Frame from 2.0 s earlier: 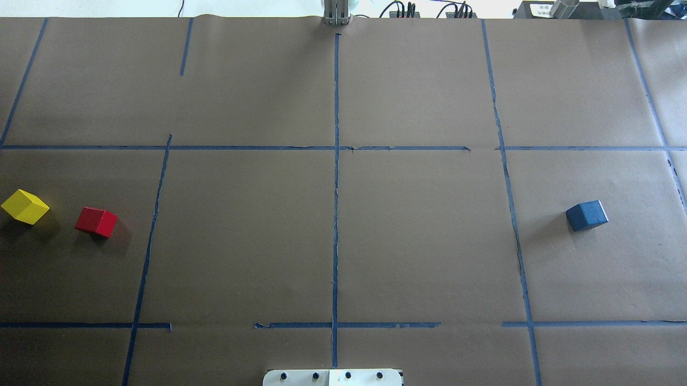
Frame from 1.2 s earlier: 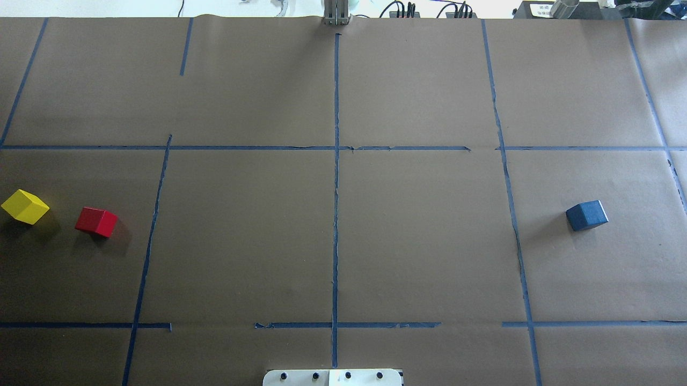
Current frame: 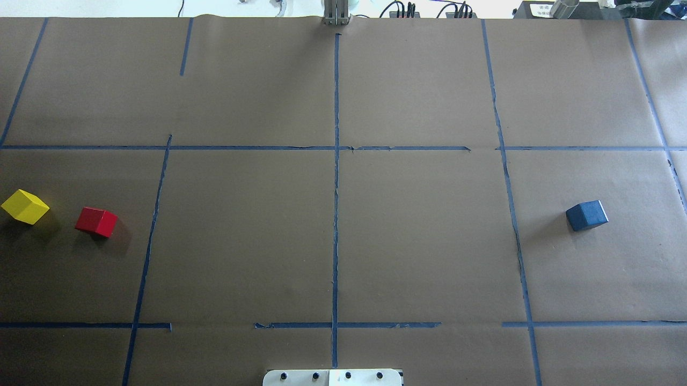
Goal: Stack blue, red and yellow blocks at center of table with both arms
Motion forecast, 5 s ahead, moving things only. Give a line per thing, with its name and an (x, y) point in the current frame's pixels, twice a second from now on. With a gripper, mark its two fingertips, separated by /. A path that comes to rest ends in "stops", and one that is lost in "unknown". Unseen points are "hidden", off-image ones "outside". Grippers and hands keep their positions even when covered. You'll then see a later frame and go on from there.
blue block: (586, 216) (586, 216) (586, 216) (586, 216) (586, 216) (586, 216) (586, 216) (569, 210) (452, 206) (409, 207) (367, 207)
robot's right gripper: outside (635, 204)/(670, 192) (579, 209)/(617, 199) (572, 212)/(611, 203) (577, 218)/(616, 209) (572, 217)/(610, 209) (571, 217)/(603, 212) (542, 207)/(565, 204) (429, 204)/(452, 203) (346, 203)/(370, 205) (334, 204)/(357, 207)

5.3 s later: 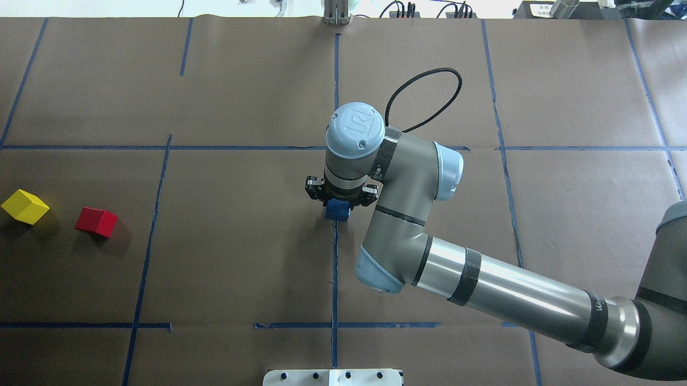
robot's left gripper: outside outside outside outside outside outside (29, 208)/(69, 218) (62, 221)/(102, 228) (70, 221)/(108, 228) (82, 220)/(112, 226) (96, 216)/(118, 221)
robot's right gripper: (329, 203)/(352, 206) (329, 205)/(351, 207) (328, 207)/(350, 209) (326, 210)/(350, 210) (320, 196)/(359, 198) (370, 172)/(413, 178) (429, 173)/(471, 175) (440, 177)/(481, 179) stops

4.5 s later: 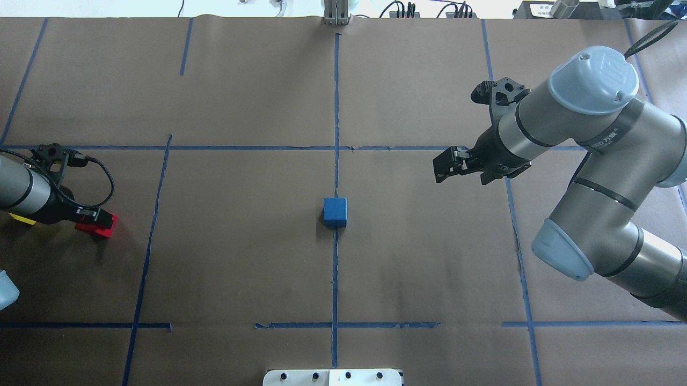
red block: (97, 222) (99, 222) (177, 204) (303, 219) (315, 214) (327, 209) (335, 206) stops
robot's left gripper: (82, 220)/(112, 226) (96, 216)/(118, 221) (175, 203)/(199, 205) (287, 218)/(313, 217) (322, 210)/(347, 208) (323, 206)/(348, 206) (325, 206)/(350, 206) (325, 207)/(350, 208) (322, 208)/(352, 209) (319, 202)/(362, 202) (277, 180)/(322, 183)
robot's right gripper: (439, 179)/(481, 180) (439, 179)/(480, 181) (442, 175)/(484, 177) (466, 161)/(508, 164) (483, 156)/(525, 158) stops

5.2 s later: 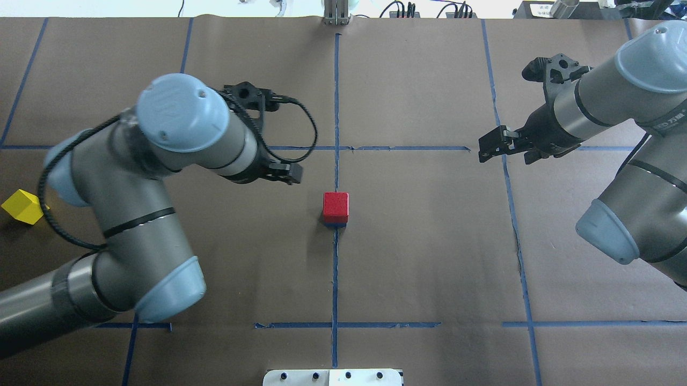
yellow block: (25, 207) (25, 207) (25, 207) (25, 207) (25, 207) (25, 207) (27, 208) (29, 209) (35, 205) (78, 193) (180, 191)
robot's left gripper: (245, 174)/(289, 180) (119, 159)/(158, 176) (8, 164)/(39, 188) outside/(20, 198) (0, 180)/(28, 200) (17, 192)/(43, 210) (20, 200)/(46, 219) (20, 202)/(44, 220) (25, 204)/(42, 216) (57, 180)/(76, 189) (176, 172)/(200, 176)

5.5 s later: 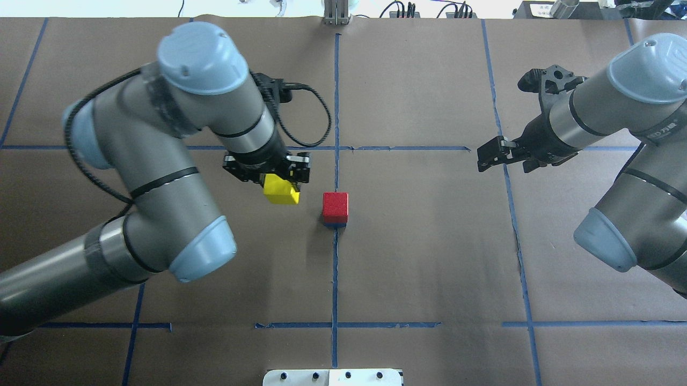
yellow block: (281, 189) (317, 186) (332, 197) (334, 198) (335, 200) (337, 202) (336, 201) stops
robot's left gripper: (283, 187)/(310, 187) (313, 190)/(339, 189) (320, 197)/(346, 197) (322, 200)/(348, 199) (324, 204)/(350, 203) (325, 203)/(351, 203) (324, 200)/(350, 200) stops

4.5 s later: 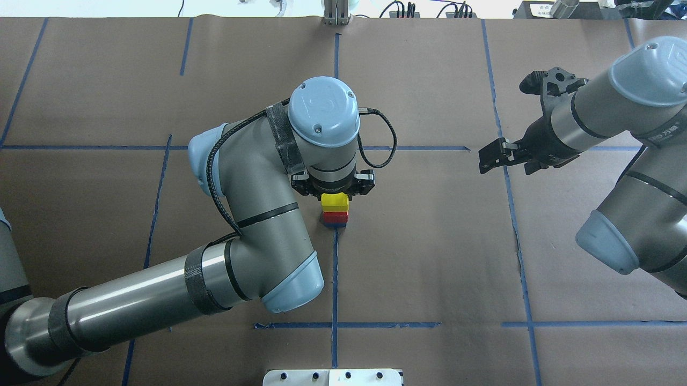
robot's left gripper: (323, 197)/(349, 197) (322, 198)/(349, 197) (319, 201)/(361, 201) (299, 182)/(347, 183) (175, 158)/(221, 170) outside/(26, 147) outside outside outside outside outside
robot's right gripper: (483, 169)/(524, 170) (483, 169)/(525, 170) (483, 169)/(525, 170) (486, 166)/(528, 167) (543, 150)/(584, 150) (635, 148)/(676, 144) outside outside outside outside outside

